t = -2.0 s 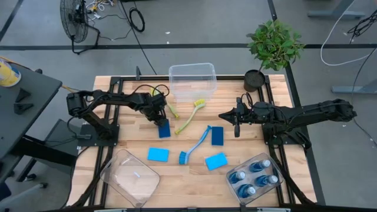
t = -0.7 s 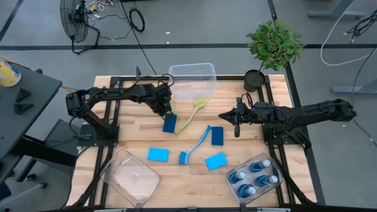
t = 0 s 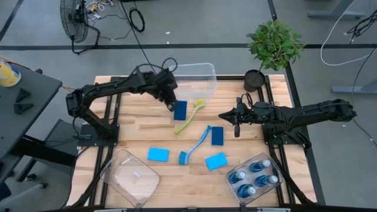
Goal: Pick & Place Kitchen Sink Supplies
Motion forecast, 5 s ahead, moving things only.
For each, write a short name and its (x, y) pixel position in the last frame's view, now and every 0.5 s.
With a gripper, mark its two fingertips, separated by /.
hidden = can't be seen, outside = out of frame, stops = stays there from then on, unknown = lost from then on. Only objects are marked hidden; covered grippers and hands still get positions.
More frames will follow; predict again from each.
dark blue sponge: (180, 110) (186, 91) (188, 98) (169, 133) (155, 158) (147, 170) (139, 183) (137, 183) (135, 182) (141, 178) (141, 178)
robot's left gripper: (176, 101)/(176, 101) (179, 81)/(179, 81) (182, 91)/(182, 91) (169, 121)/(169, 121) (154, 152)/(154, 152) (147, 165)/(147, 165) (143, 171)/(143, 171) (141, 172)/(141, 172) (139, 171)/(139, 171) (137, 168)/(136, 173) (141, 154)/(140, 161)

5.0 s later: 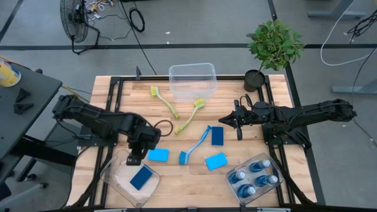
robot's left gripper: (141, 154)/(140, 161) (156, 139)/(155, 146) (159, 141)/(158, 148) (161, 146)/(159, 153) (160, 147)/(159, 154) (161, 149)/(161, 155) (161, 153)/(161, 153) (158, 153)/(158, 153) (160, 151)/(160, 151) (169, 152)/(168, 156) (169, 149)/(166, 161)

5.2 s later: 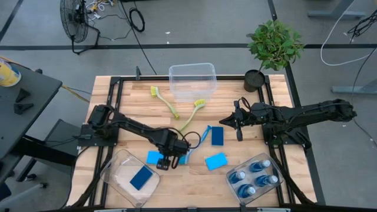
light blue sponge: (157, 158) (157, 158) (155, 158) (156, 153) (156, 147) (157, 141) (145, 152) (129, 167) (118, 175) (116, 176) (121, 176)
robot's left gripper: (170, 150)/(167, 162) (165, 150)/(162, 162) (162, 153)/(160, 161) (161, 156)/(161, 157) (160, 149)/(160, 149) (166, 138)/(166, 138) (154, 144)/(154, 144) (137, 165)/(137, 165) (130, 175)/(130, 176) stops

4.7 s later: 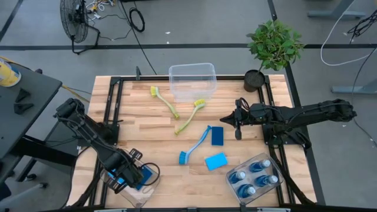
light blue sponge: (117, 176) (124, 175) (126, 177) (128, 178) stops
robot's left gripper: (128, 174)/(128, 174) (130, 171)/(126, 176) (129, 160)/(124, 167) (139, 138)/(135, 146) (156, 116)/(155, 123) (178, 111)/(181, 117) (187, 117)/(191, 123) (187, 120)/(190, 126) (184, 123)/(188, 128) (182, 125)/(186, 130) (183, 127)/(185, 129)

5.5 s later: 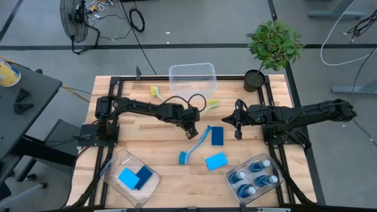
yellow-green dish brush: (201, 114) (202, 93) (203, 72) (201, 67) (202, 70) (203, 73) (204, 77) stops
robot's left gripper: (191, 123)/(193, 126) (194, 109)/(196, 111) (191, 80)/(193, 83) (189, 74)/(190, 76) (191, 80)/(192, 83) (190, 79)/(193, 84) (182, 74)/(186, 82) (166, 89)/(167, 98) (158, 83)/(162, 89) (146, 77)/(155, 79) (150, 93)/(158, 93)

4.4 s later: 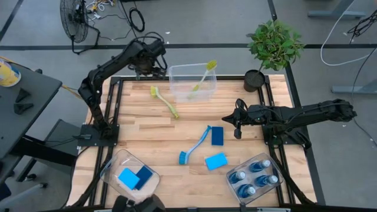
robot's left gripper: (147, 74)/(155, 77) (149, 91)/(157, 92) (145, 96)/(153, 96) (154, 94)/(161, 91) (156, 100)/(163, 96) (153, 97)/(159, 92) (158, 99)/(163, 93) (158, 100)/(164, 95) (158, 101)/(164, 95) (161, 100)/(164, 97) (162, 99)/(163, 98)

